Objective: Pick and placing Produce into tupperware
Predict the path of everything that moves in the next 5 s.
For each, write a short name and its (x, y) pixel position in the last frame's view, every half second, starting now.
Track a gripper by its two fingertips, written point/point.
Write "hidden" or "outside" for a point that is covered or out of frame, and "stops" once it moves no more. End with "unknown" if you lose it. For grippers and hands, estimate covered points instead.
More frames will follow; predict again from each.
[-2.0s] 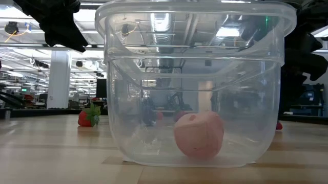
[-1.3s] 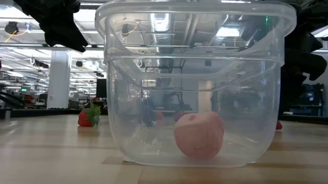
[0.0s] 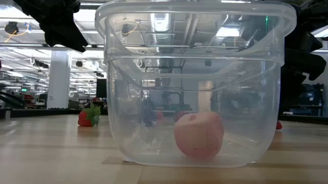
red strawberry: (274, 124) (274, 124) (274, 124) (274, 123) hidden hidden hidden (227, 39) (225, 34) (218, 34) (197, 33)
robot's left gripper: (85, 51)/(87, 46) (85, 51)/(87, 46) (85, 51)/(87, 46) (85, 51)/(87, 46) (85, 51)/(87, 46) (85, 51)/(87, 46) (88, 48)/(90, 42) (90, 46)/(92, 39) stops
robot's right gripper: (266, 127)/(261, 131) (266, 127)/(261, 131) (265, 127)/(261, 131) (265, 125)/(260, 130) (244, 96)/(242, 104) (235, 67)/(233, 77) (230, 49)/(227, 62) (225, 37)/(221, 51) (223, 28)/(218, 43) (216, 29)/(211, 46) (196, 25)/(188, 47)

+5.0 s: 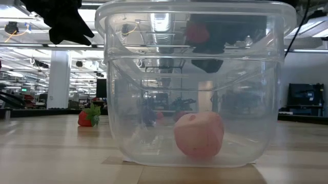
red strawberry: (197, 33) (189, 39) (186, 74) (187, 121) (190, 120) stops
robot's left gripper: (91, 44)/(93, 37) (91, 43)/(92, 36) (91, 43)/(92, 36) (91, 43)/(92, 36) (90, 44)/(92, 37) (90, 44)/(92, 38) (88, 47)/(89, 42) (85, 49)/(85, 48) (87, 48)/(89, 46) stops
robot's right gripper: (196, 25)/(188, 47) (186, 34)/(177, 58) (187, 33)/(177, 62) (187, 31)/(174, 64) (178, 37)/(172, 58) (189, 82)/(189, 87) (199, 97)/(202, 99) (192, 96)/(198, 97) (205, 99)/(212, 99) (205, 100)/(212, 102) (204, 108)/(210, 110)

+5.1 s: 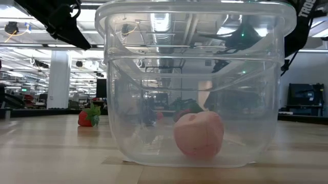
robot's right gripper: (203, 108)/(210, 111) (203, 109)/(209, 111) (199, 115)/(205, 117) (200, 120)/(206, 121) (201, 120)/(206, 121) (201, 121)/(206, 122) (201, 121)/(205, 122) (201, 121)/(205, 122) (201, 121)/(205, 123) (201, 120)/(205, 122) (199, 118)/(203, 122)

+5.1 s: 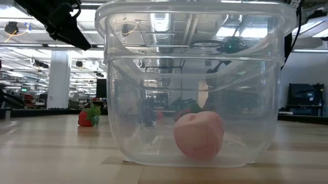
red strawberry: hidden hidden (194, 99) (181, 81) (175, 63) (170, 47) (173, 38) (174, 29) (174, 33) (187, 29) (200, 43)
robot's left gripper: (88, 49)/(90, 48) (88, 49)/(90, 48) (88, 49)/(90, 48) (88, 48)/(91, 47) (88, 48)/(91, 47) (91, 46)/(94, 43) (95, 41)/(98, 37) (97, 39)/(100, 35) (97, 39)/(99, 35) (98, 38)/(101, 32) (102, 32)/(105, 25)
robot's right gripper: (199, 117)/(202, 121) (194, 110)/(197, 115) (187, 98)/(190, 105) (175, 75)/(176, 85) (167, 55)/(166, 66) (167, 42)/(164, 55) (169, 31)/(164, 47) (170, 20)/(164, 39) (169, 24)/(165, 45) (181, 20)/(173, 43) (197, 40)/(186, 60)

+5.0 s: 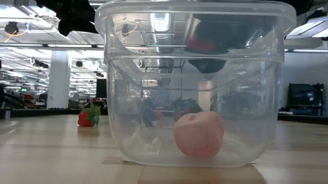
red strawberry: (191, 120) (191, 120) (175, 120) (166, 120) (157, 120) stops
red strawberry: (200, 43) (199, 43) (178, 125) (176, 125) (173, 125) stops
robot's left gripper: (102, 32)/(105, 25) (102, 32)/(105, 25) (101, 32)/(105, 26) (101, 33)/(105, 26) (101, 55)/(102, 51) (105, 79)/(102, 79) (117, 81)/(114, 79) (120, 105)/(114, 101) (127, 104)/(120, 100) (131, 112)/(125, 110) (129, 116)/(124, 115)
robot's right gripper: (197, 40)/(186, 60) (196, 41)/(184, 62) (195, 40)/(181, 65) (186, 30)/(173, 54) (166, 20)/(160, 39) (168, 31)/(168, 46) (181, 43)/(183, 55) (195, 50)/(197, 62) (197, 50)/(199, 61) stops

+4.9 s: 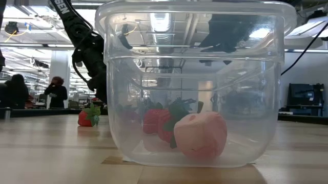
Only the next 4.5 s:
dark round fruit: hidden hidden hidden (128, 84) (135, 50) (133, 36) (129, 29) (130, 26) (140, 30) (145, 34)
robot's left gripper: (129, 116)/(124, 115) (129, 116)/(125, 115) (129, 115)/(126, 115) (137, 96)/(134, 93) (142, 57)/(138, 48) (145, 40)/(138, 27) (147, 18)/(142, 0) (164, 14)/outside (175, 28)/(166, 4) (181, 29)/(170, 0)
robot's right gripper: (198, 51)/(200, 63) (198, 51)/(200, 63) (198, 52)/(200, 62) (199, 54)/(201, 63) (200, 59)/(203, 67) (207, 71)/(212, 76) (207, 72)/(212, 76) (210, 79)/(213, 84) (222, 87)/(225, 92) (221, 87)/(226, 91)

